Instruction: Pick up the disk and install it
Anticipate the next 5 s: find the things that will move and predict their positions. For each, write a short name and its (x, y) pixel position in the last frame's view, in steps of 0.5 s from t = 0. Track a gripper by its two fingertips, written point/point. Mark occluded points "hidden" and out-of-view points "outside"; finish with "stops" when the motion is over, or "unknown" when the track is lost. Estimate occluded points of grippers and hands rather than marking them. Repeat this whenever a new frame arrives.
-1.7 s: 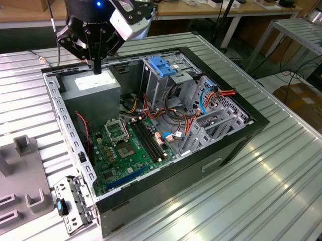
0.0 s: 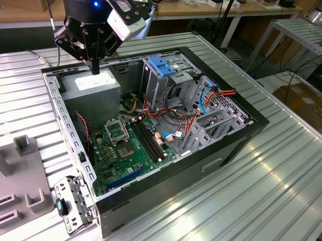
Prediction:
gripper: (97, 74)/(96, 74) (96, 75)/(96, 75) (95, 75)/(95, 75) (95, 75)/(95, 75) (93, 75)/(92, 75) (87, 76)/(87, 76) (81, 77)/(80, 77) (76, 78)/(76, 78) (73, 79)/(73, 79) (67, 80)/(67, 80) (63, 81)/(63, 81)

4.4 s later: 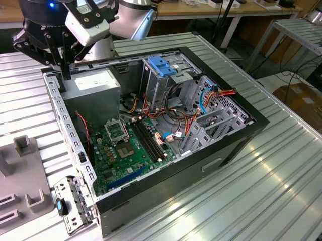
gripper: (69, 80)/(68, 80) (64, 81)/(64, 81) (60, 82)/(60, 82) (56, 83)/(55, 83) (51, 84)/(51, 84) (46, 85)/(45, 85) (42, 86)/(42, 86) (37, 87)/(37, 87) (32, 88)/(31, 88) (27, 89)/(27, 89) (22, 90)/(22, 90)

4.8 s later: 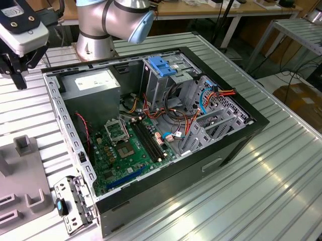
gripper: (24, 90)/(24, 90) (19, 91)/(19, 91) (15, 92)/(15, 92) (9, 93)/(9, 93) (3, 94)/(2, 94) outside outside outside outside outside outside

